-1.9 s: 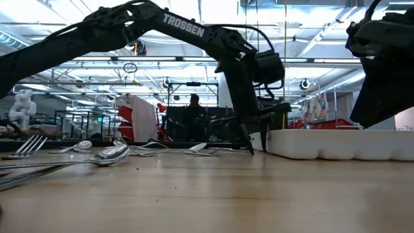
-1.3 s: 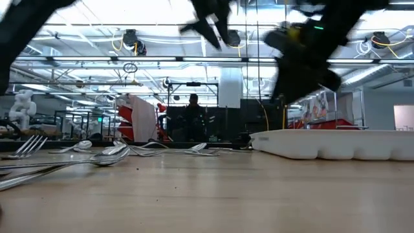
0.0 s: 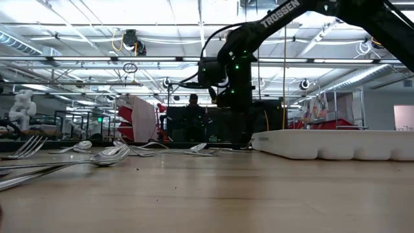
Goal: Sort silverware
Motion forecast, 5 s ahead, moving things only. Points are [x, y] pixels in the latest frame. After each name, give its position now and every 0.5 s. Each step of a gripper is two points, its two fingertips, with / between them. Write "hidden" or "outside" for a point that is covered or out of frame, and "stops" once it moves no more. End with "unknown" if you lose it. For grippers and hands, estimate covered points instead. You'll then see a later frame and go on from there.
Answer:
silver spoon: [254, 148] [253, 148] [253, 148] [248, 149] [242, 150] [220, 152] [215, 152] [215, 152] [215, 152] [228, 127] [267, 114]
robot's right gripper: [237, 143]/[248, 140] [245, 145]/[256, 142] [251, 148]/[255, 147] [255, 151]/[255, 151] [254, 151]/[254, 151] [247, 143]/[247, 143] [210, 133]/[218, 134] [205, 140]/[215, 139] [213, 160]/[215, 160] [214, 133]/[214, 133] [282, 90]/[282, 90]

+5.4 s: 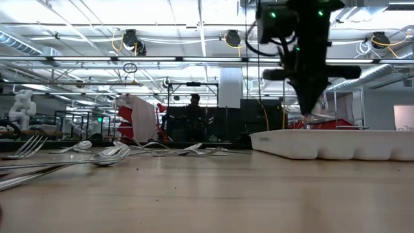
white cutlery tray: [338, 144] [338, 144] [338, 144] [333, 144] [329, 144] stops
silver spoon: [309, 117] [309, 132] hidden hidden hidden hidden hidden hidden hidden hidden hidden
robot's right gripper: [307, 116]/[307, 116] [305, 140]/[305, 140] [312, 146]/[317, 146] [290, 132]/[308, 132] [218, 46]/[230, 55] [164, 46]/[166, 58] [81, 16]/[80, 34] outside outside outside outside

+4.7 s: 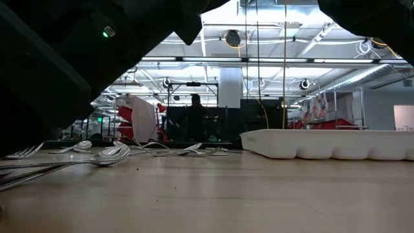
silver table knife: [36, 165] [39, 164] [44, 163] [29, 99] [158, 60] [226, 55] [288, 40] [311, 60] [284, 96] [271, 118] [268, 133]
robot's right gripper: outside outside outside [11, 88]/[12, 88] [183, 53]/[183, 53] [235, 52]/[234, 52] [285, 26]/[285, 26] [316, 73]/[316, 73] [283, 99]/[283, 99] [276, 121]/[276, 121] [269, 143]/[269, 143]

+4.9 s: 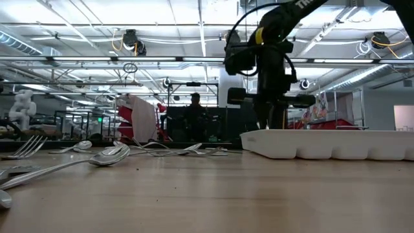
robot's left gripper: outside outside outside [137, 10]/[142, 9] [166, 79]/[167, 79] [154, 104]/[152, 104] [149, 114]/[147, 112] [134, 127]/[130, 124] [138, 130]/[135, 130] [151, 128]/[147, 128] [149, 129]/[143, 128]
robot's right gripper: [268, 140]/[268, 140] [272, 146]/[261, 146] [256, 110]/[243, 108] [269, 27]/[264, 30] [319, 2]/[313, 9] outside/[324, 1] outside/[325, 1] outside/[324, 2] outside/[317, 6] outside/[315, 8] outside/[315, 8]

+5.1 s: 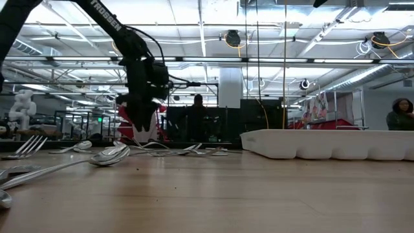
silver spoon: [135, 148] [135, 148] [135, 148] [131, 148] [126, 143] [132, 132] [173, 110] [223, 85] [260, 98] [276, 121] [280, 129]
robot's left gripper: [147, 131]/[139, 131] [138, 142]/[128, 144] [139, 149]/[128, 151] [133, 152]/[129, 152] [130, 148]/[129, 148] [135, 135]/[134, 135] [168, 91]/[167, 91] [227, 70]/[226, 71] [273, 94]/[272, 95] [284, 118]/[283, 119] [297, 136]/[296, 137]

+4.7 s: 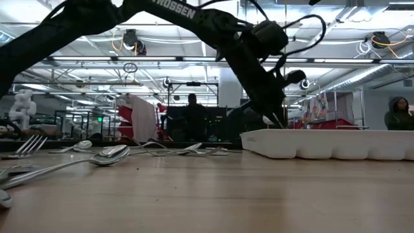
silver spoon: [278, 126] [281, 131] [283, 135] hidden hidden hidden hidden hidden hidden hidden hidden
large silver spoon: [62, 166] [62, 166] [62, 166] [62, 166] [62, 166] [62, 166] [62, 166] [62, 166] [61, 161] [70, 92] [58, 172]
silver fork: [8, 173] [8, 173] [8, 173] [8, 173] [8, 173] [8, 173] [8, 173] [8, 173] [7, 164] [55, 87] [113, 161]
robot's left gripper: [286, 127]/[285, 127] [298, 141]/[297, 141] [303, 137]/[298, 140] [305, 125]/[297, 132] [245, 54]/[244, 55] [181, 72]/[180, 69] [149, 66]/[146, 58] [123, 111]/[121, 100] [128, 129]/[125, 118] [118, 165]/[113, 158] [124, 162]/[121, 156]

